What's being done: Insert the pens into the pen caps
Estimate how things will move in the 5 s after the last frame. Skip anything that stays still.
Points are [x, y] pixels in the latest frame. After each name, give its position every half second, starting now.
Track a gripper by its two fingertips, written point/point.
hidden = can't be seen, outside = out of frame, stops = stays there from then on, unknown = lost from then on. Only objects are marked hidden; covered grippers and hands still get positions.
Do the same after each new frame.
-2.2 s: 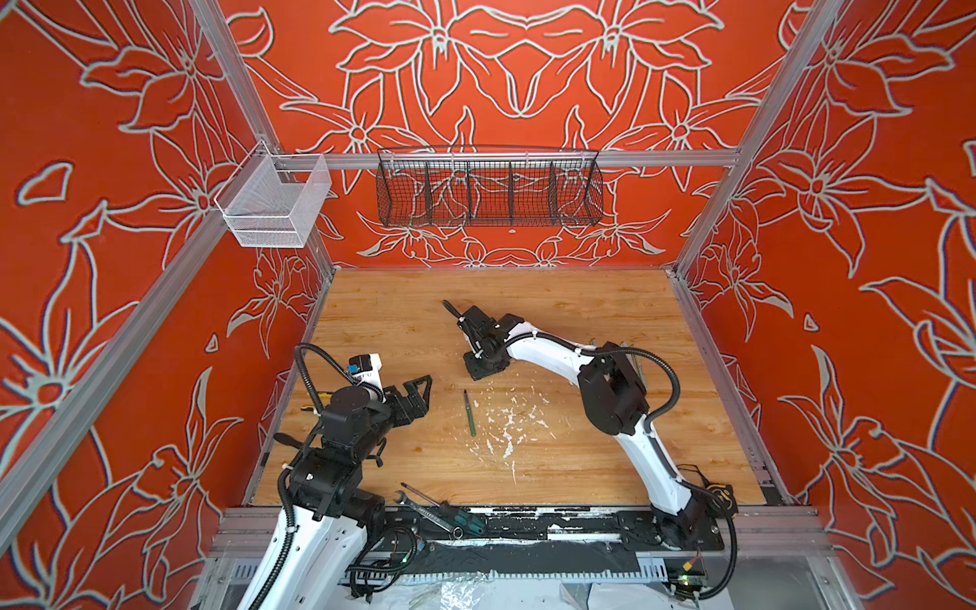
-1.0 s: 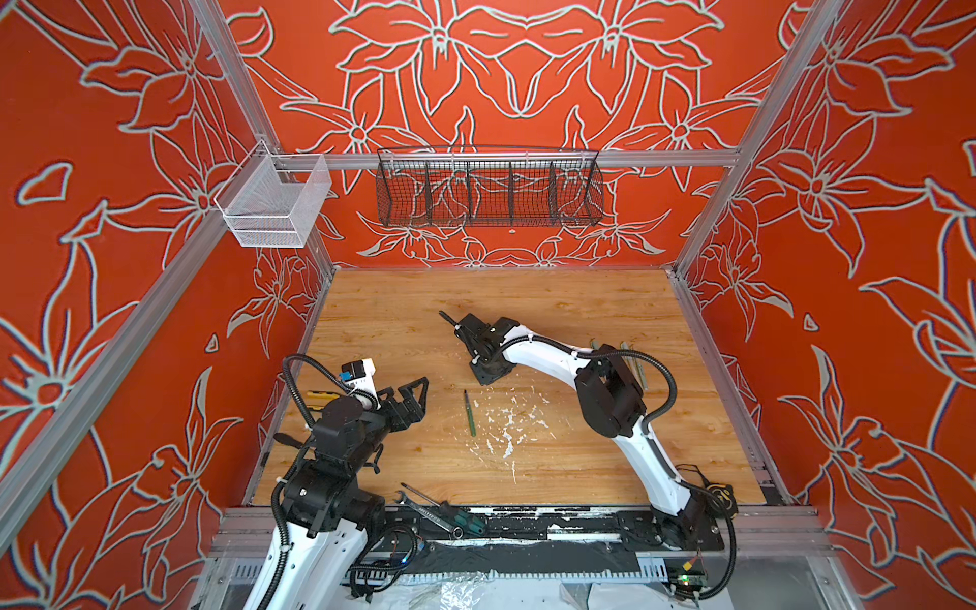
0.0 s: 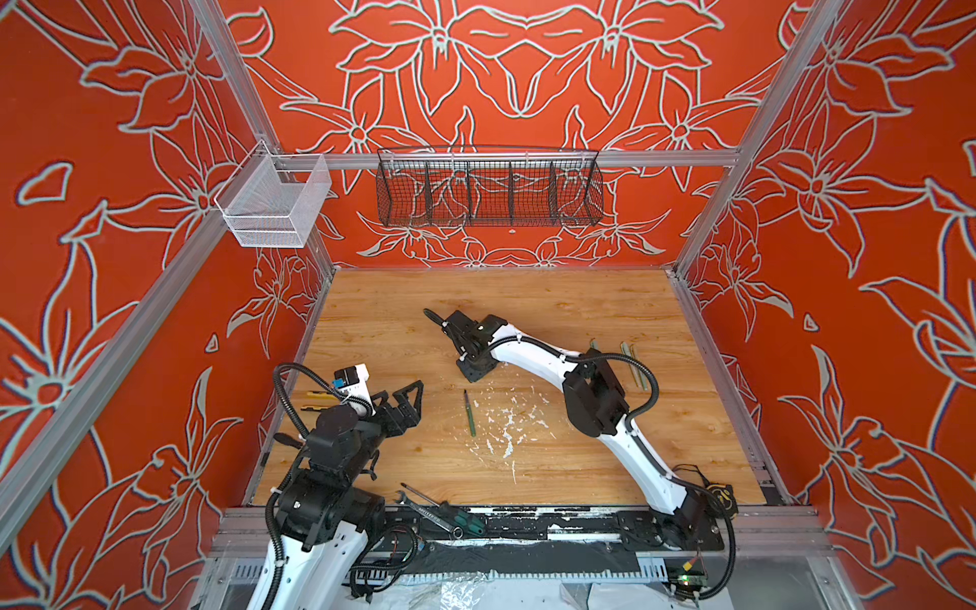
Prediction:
green pen cap: hidden hidden hidden [462, 395] [453, 402] hidden hidden [411, 399] [407, 401] [409, 401] [416, 401]
left gripper: [421, 381]/[418, 415] [421, 381]/[418, 415] [433, 385]/[432, 406] [446, 388]/[447, 397] [451, 386]/[453, 392] [445, 387]/[445, 396] [426, 383]/[426, 392] [408, 380]/[409, 388] [403, 383]/[404, 390] [405, 383]/[406, 390] [413, 382]/[415, 390]
right gripper: [471, 380]/[479, 377] [471, 380]/[477, 378] [468, 389]/[473, 391] [466, 399]/[469, 405] [455, 406]/[458, 412] [445, 399]/[448, 406] [453, 412]/[460, 418] [461, 425]/[473, 428] [464, 425]/[475, 425] [473, 425]/[482, 422] [479, 426]/[486, 423]

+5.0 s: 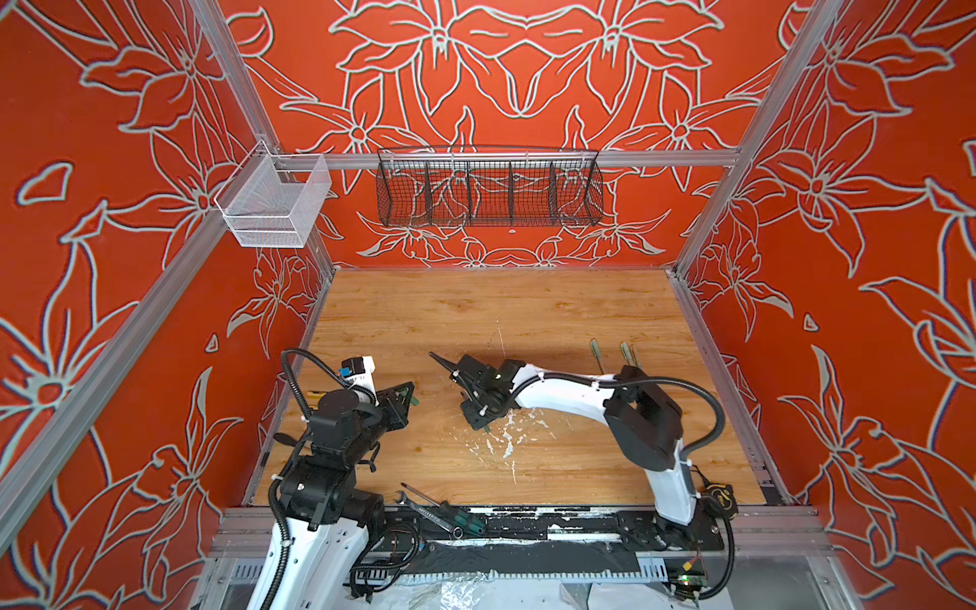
green pen cap: [415, 401] [434, 396] [453, 391] stops
left gripper: [412, 383]/[413, 390] [432, 378]/[434, 384] [453, 372]/[455, 379] stops

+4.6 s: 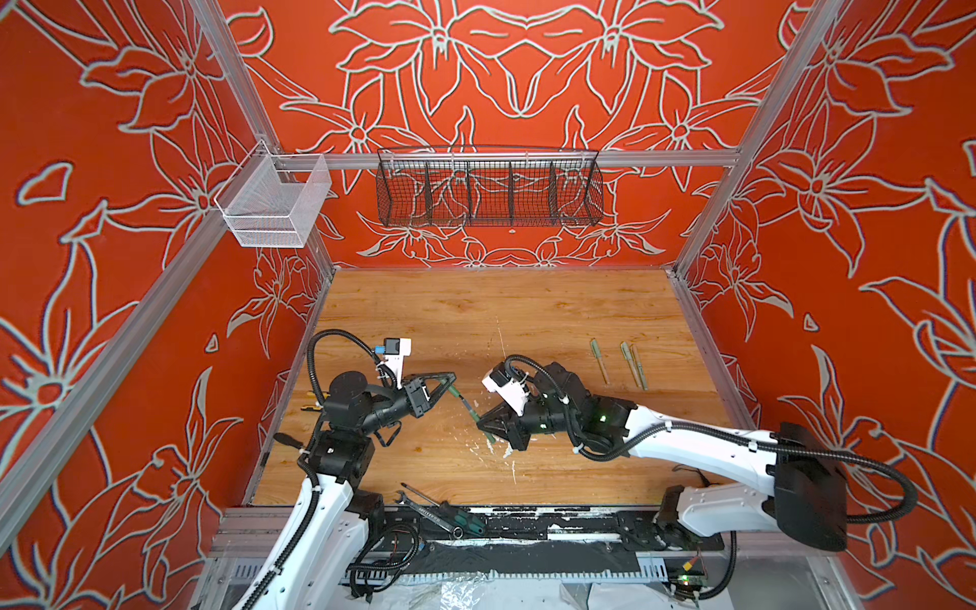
green pen: [474, 413] [475, 413] [477, 412] [477, 412] [477, 411] [475, 404] [474, 396] [473, 393] [471, 386] stops
green pen cap: [454, 392] [456, 391] [458, 391] [460, 391] [461, 392] [459, 382] [455, 367] [458, 364] [459, 357] stops
right gripper: [476, 421]/[476, 427] [476, 419]/[476, 425] [476, 416]/[476, 422] [475, 414]/[475, 420] [472, 411]/[472, 417] [471, 403]/[471, 409] [471, 396]/[471, 402] [470, 394]/[470, 400] [470, 387]/[470, 393] [468, 383]/[468, 389] [462, 384]/[462, 390]

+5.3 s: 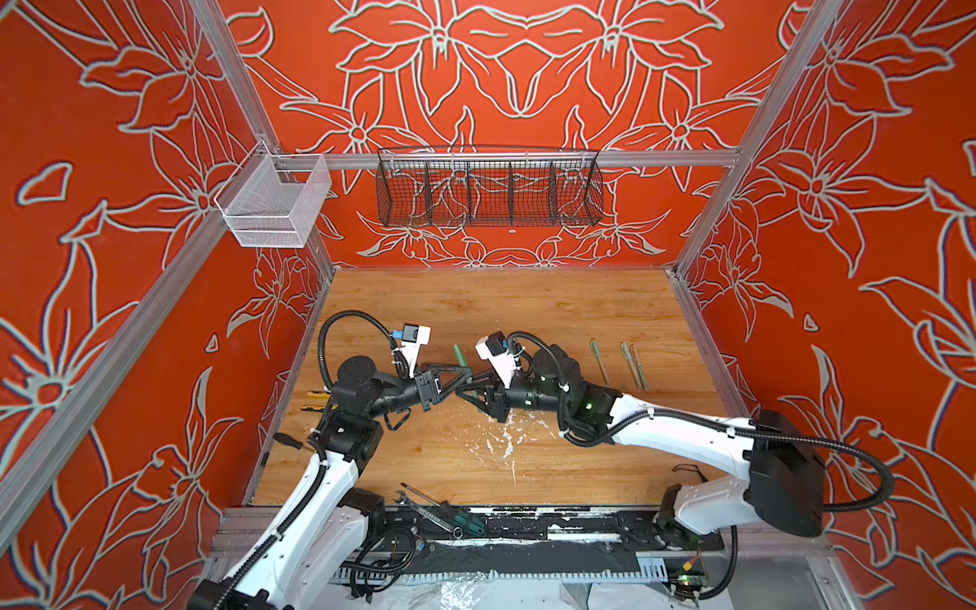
green pen: [470, 381] [471, 384] [477, 382] [485, 384] [499, 403] [495, 403] [492, 403] stops
green pen cap: [459, 354] [459, 355] [467, 353] [476, 355] [490, 374] [485, 373] [481, 372] stops
left gripper: [468, 368]/[470, 374] [470, 369]/[471, 375] [466, 364]/[475, 376] [464, 361]/[478, 377] [467, 366]/[479, 381] [472, 370]/[483, 383] stops
right gripper: [456, 387]/[456, 393] [458, 387]/[458, 393] [464, 386]/[464, 392] [472, 387]/[472, 393] [482, 401]/[482, 407] [478, 403]/[478, 409] [474, 404]/[474, 410] stops

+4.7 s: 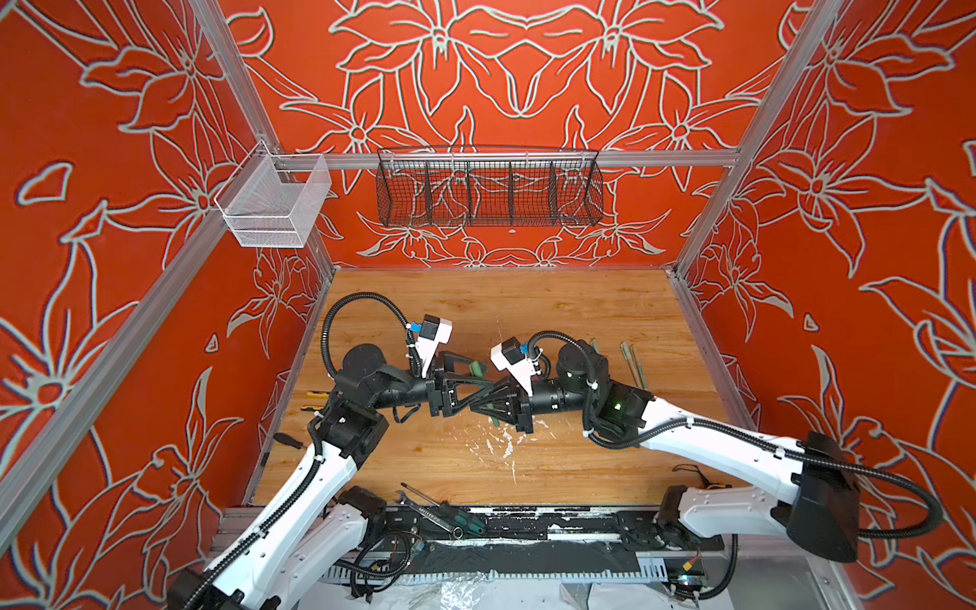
green pen: [486, 401] [486, 401] [485, 401] [482, 398] [479, 387] [478, 380] [479, 376] [485, 378] [504, 385] [554, 368] [581, 364]
green pen cap: [476, 369] [476, 371] [474, 371] [470, 369] [467, 360] [464, 351] [465, 347] [472, 349] [493, 356] [538, 343] hidden
left gripper: [477, 361]/[493, 384] [482, 364]/[488, 381] [483, 372]/[486, 380] [479, 371]/[482, 378] [476, 360]/[479, 368] [473, 354]/[476, 362] [476, 349]/[479, 357] [479, 350]/[485, 363] [482, 352]/[496, 376] [451, 340]/[473, 356] [419, 352]/[440, 361]
right gripper: [470, 403]/[470, 409] [470, 407]/[470, 413] [470, 407]/[470, 413] [467, 403]/[467, 409] [462, 392]/[462, 398] [459, 385]/[459, 391] [461, 379]/[461, 385] [468, 380]/[468, 386] [488, 383]/[488, 390] [546, 369]/[550, 373] [573, 368]/[582, 368]

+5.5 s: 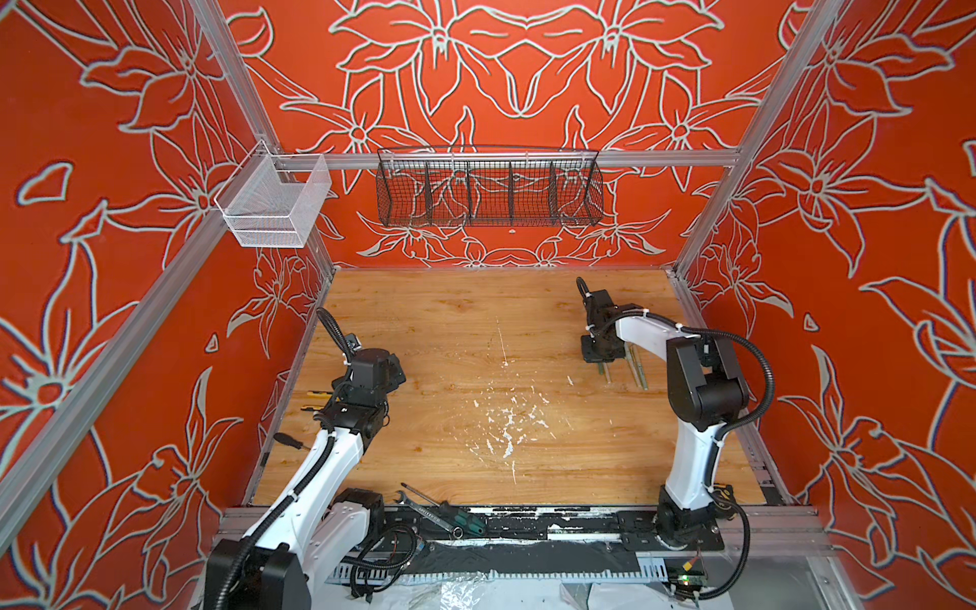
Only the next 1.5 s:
right gripper: [592, 361]/[602, 361] [598, 361]/[609, 361] [601, 360]/[614, 361] [602, 364]/[607, 381]

